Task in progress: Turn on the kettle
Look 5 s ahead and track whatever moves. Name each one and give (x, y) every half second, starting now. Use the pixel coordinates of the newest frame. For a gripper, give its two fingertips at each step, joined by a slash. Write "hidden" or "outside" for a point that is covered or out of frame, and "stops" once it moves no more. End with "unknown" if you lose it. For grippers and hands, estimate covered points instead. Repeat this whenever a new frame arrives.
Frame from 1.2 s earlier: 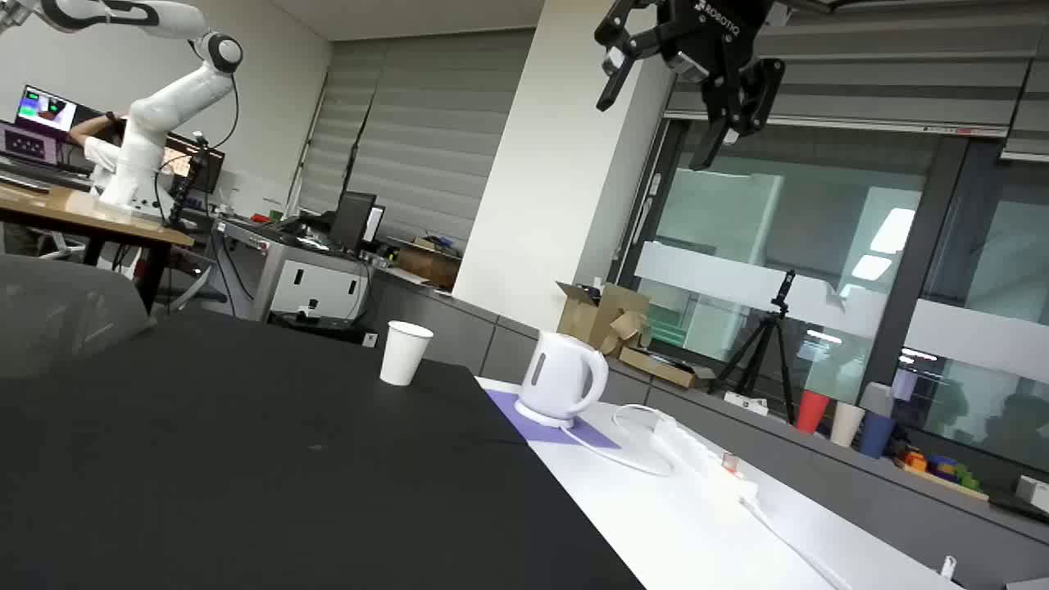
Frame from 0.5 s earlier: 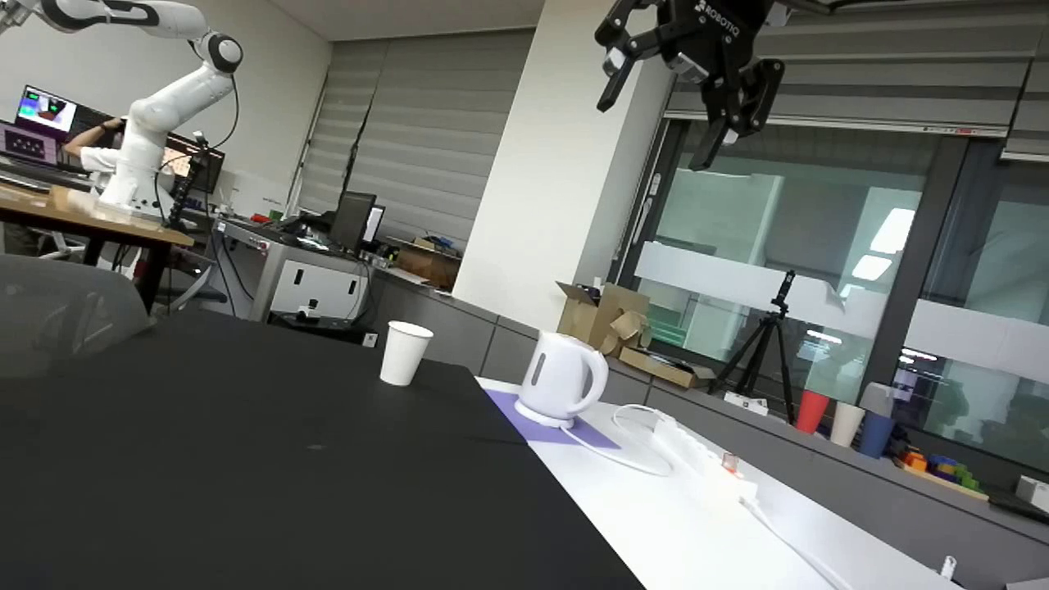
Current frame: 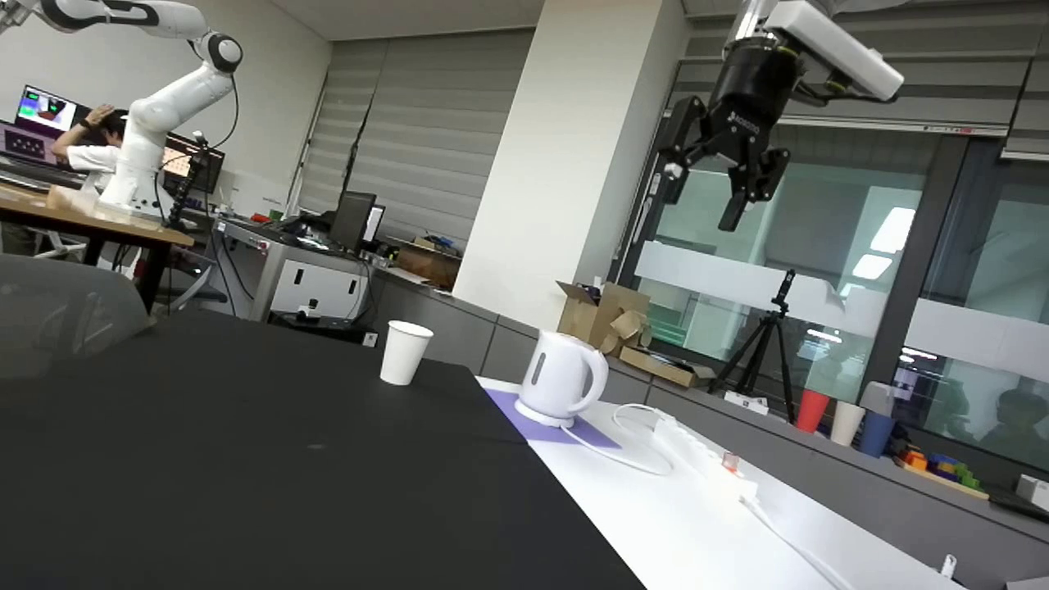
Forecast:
gripper: (723, 230)/(672, 206) (707, 268)/(690, 263) (696, 269)/(696, 269) (696, 268)/(696, 268) (691, 271)/(690, 270) (656, 307)/(656, 307) (632, 344)/(632, 344) (637, 341)/(637, 341) (639, 351)/(639, 351) (639, 350)/(639, 350) (634, 359)/(634, 359)

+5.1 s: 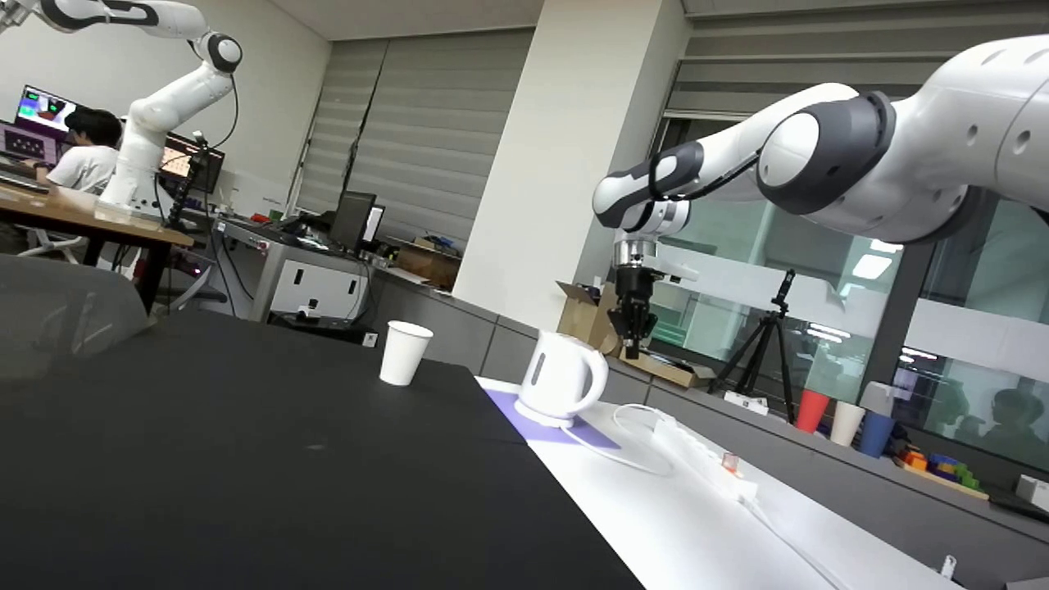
gripper: (632, 360)/(632, 360) (621, 367)/(621, 367) (616, 364)/(616, 364) (611, 360)/(611, 360) (608, 358)/(608, 358) (607, 358)/(606, 358) (601, 354)/(601, 354) (601, 352)/(601, 352) (614, 364)/(614, 364) (607, 340)/(607, 340) (606, 316)/(605, 316)

